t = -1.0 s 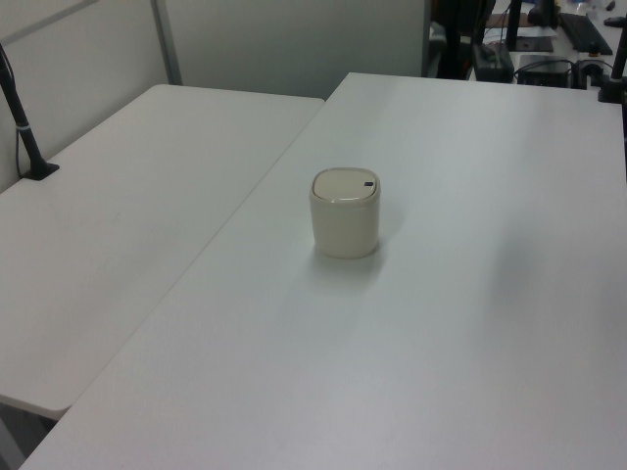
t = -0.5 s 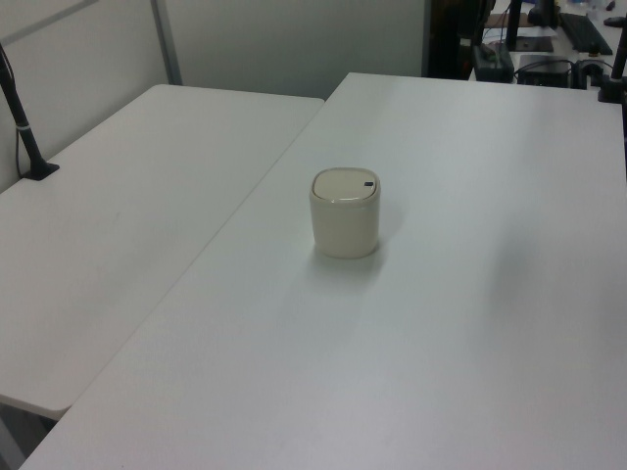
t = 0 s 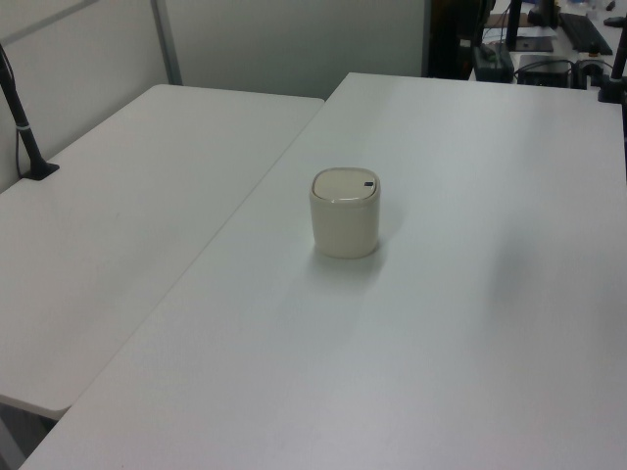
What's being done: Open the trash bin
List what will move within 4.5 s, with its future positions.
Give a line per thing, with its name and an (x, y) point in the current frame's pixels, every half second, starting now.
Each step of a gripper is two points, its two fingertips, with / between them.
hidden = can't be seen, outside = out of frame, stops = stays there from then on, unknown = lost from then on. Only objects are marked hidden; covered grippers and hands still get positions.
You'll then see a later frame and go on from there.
gripper: (474, 47)/(464, 61) (470, 49)/(471, 65) (455, 60)/(456, 76) (416, 87)/(416, 88) (374, 132)/(374, 132) (364, 173)/(364, 173) (364, 183)/(364, 183) (385, 129)/(385, 129) (453, 68)/(444, 78) (486, 47)/(473, 61)

